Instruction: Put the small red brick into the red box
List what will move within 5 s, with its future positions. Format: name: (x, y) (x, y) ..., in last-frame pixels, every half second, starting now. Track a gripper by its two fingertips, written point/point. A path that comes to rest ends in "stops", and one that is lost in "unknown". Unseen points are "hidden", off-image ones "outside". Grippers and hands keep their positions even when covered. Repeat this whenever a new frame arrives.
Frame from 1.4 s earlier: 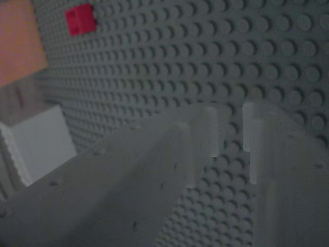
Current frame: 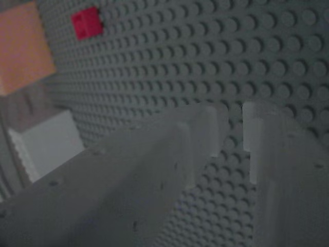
small red brick: (87, 23) (148, 18) (209, 12) (205, 53) (201, 93) (202, 105) (205, 110) (207, 114) (207, 114) hidden hidden
white robot gripper: (225, 126)/(244, 126) (203, 125)/(244, 126) (180, 123)/(244, 126) (166, 123)/(244, 126) (152, 122)/(244, 126) (156, 122)/(244, 125) (165, 124)/(244, 125) (171, 125)/(245, 125) stops

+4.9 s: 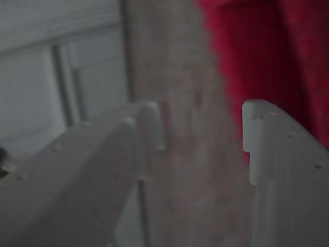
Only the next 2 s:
white robot gripper: (168, 122)/(243, 125) (188, 124)/(243, 125) (209, 125)/(244, 126) (225, 126)/(244, 126) (225, 126)/(244, 126)

